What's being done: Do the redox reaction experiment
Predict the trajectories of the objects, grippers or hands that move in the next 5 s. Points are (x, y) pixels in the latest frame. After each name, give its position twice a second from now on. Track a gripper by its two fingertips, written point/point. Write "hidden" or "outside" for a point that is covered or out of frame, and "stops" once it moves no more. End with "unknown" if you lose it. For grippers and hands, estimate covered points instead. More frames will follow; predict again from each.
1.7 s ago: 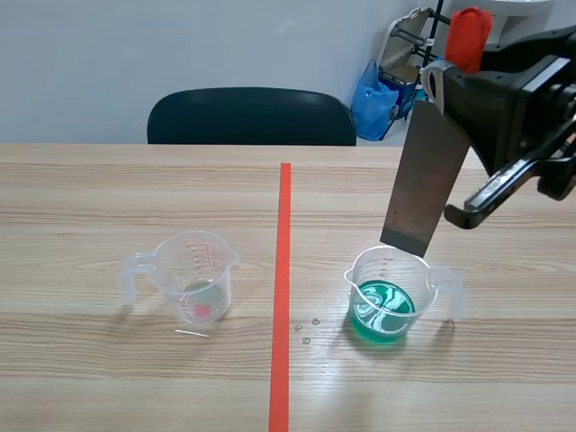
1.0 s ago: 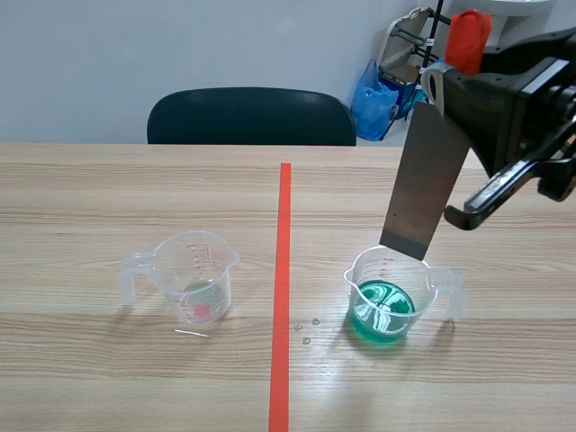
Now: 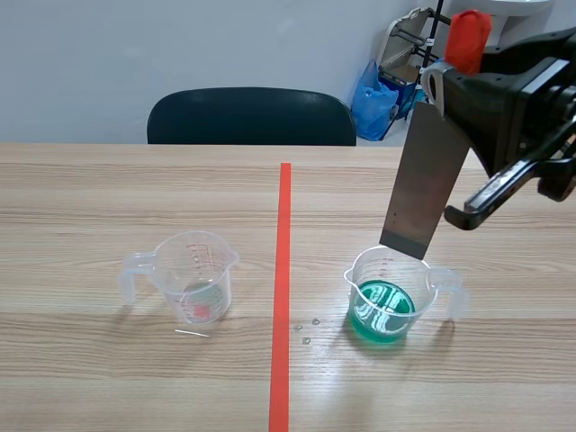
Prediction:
robot's left gripper: outside outside outside outside outside outside (222, 231)/(222, 231) (320, 241)/(320, 241) (353, 229)/(353, 229) (348, 231)/(348, 231) (130, 244)/(130, 244)

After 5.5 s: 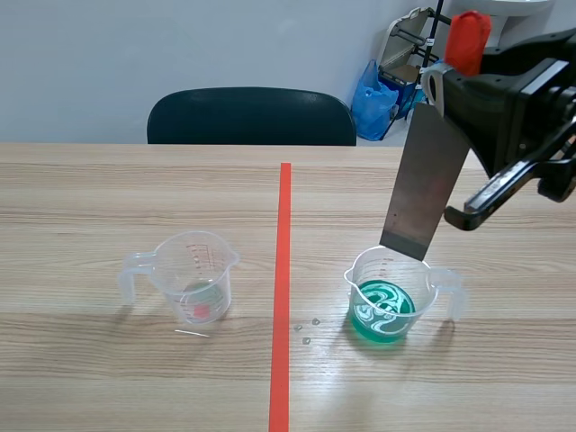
metal strip with red taped end: (433, 145) (433, 145) (433, 145) (433, 145) (433, 145) (433, 145) (433, 145) (433, 145) (433, 145) (433, 145) (422, 137)

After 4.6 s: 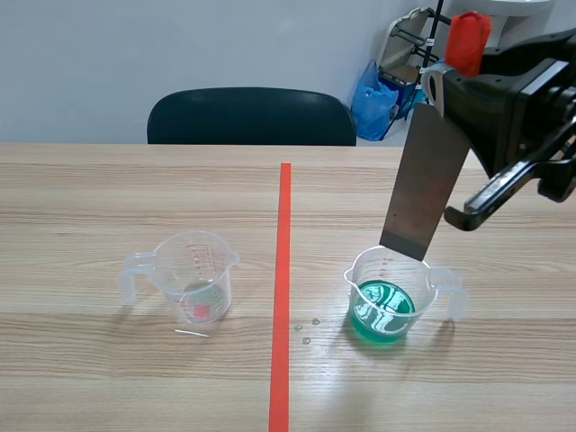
metal strip with red taped end: (433, 145) (419, 135) (405, 124) (351, 109) (286, 109) (224, 126) (175, 154) (162, 160) (159, 160) (160, 162) (162, 165)
robot's right gripper: (439, 70)/(442, 68) (439, 70)/(442, 68) (419, 56)/(422, 54) (350, 29)/(352, 27) (275, 29)/(277, 27) (198, 50)/(200, 49) (140, 86)/(142, 84) (129, 96)/(131, 95) stops

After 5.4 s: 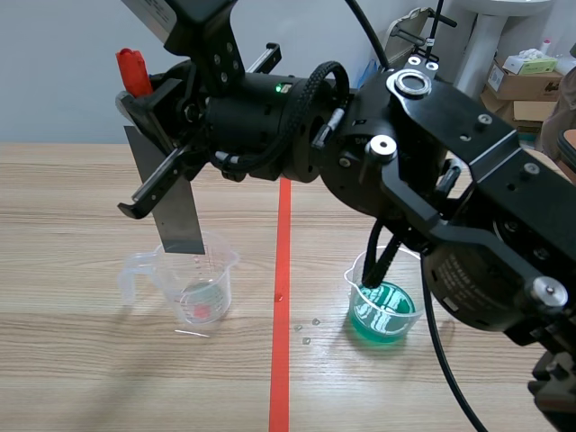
metal strip with red taped end: (160, 160) (160, 161) (160, 161) (160, 160) (160, 160) (159, 159) (179, 191) (183, 212) (177, 227) (176, 234) (167, 254)
robot's right gripper: (131, 95)/(133, 93) (131, 95)/(133, 93) (131, 95)/(133, 93) (131, 95)/(133, 93) (131, 95)/(133, 93) (131, 95)/(133, 93) (159, 134)/(161, 133) (159, 167)/(160, 165) (154, 185)/(155, 183) (154, 190)/(156, 188) (130, 230)/(170, 158)

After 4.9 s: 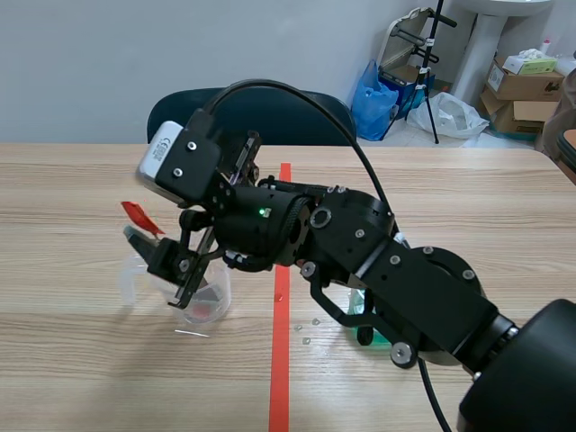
metal strip with red taped end: (169, 249) (158, 272) (157, 282) (157, 282) (157, 282) (157, 282) (157, 282) (157, 282) (157, 282) hidden hidden
robot's right gripper: (135, 223)/(169, 164) (118, 250)/(164, 165) (116, 269)/(158, 180) (116, 271)/(158, 182) (116, 276)/(158, 187) (116, 276)/(158, 187) (116, 276)/(158, 187) (116, 276)/(158, 187) (115, 276)/(158, 187) (80, 337)/(125, 236) (70, 279)/(139, 160)

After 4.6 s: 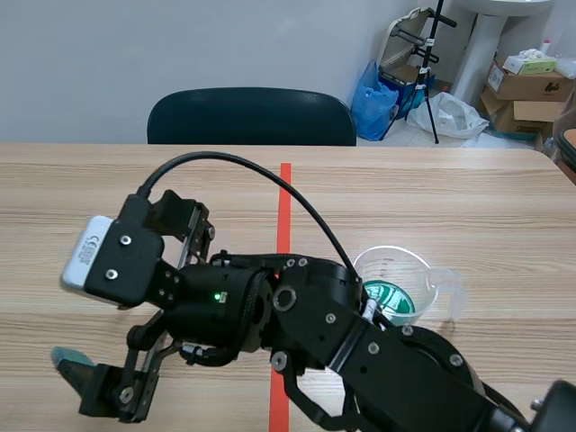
robot's right gripper: (60, 338)/(111, 231) (115, 263)/(183, 154) (281, 222)/(363, 148) (332, 224)/(432, 157) (357, 245)/(455, 181) stops

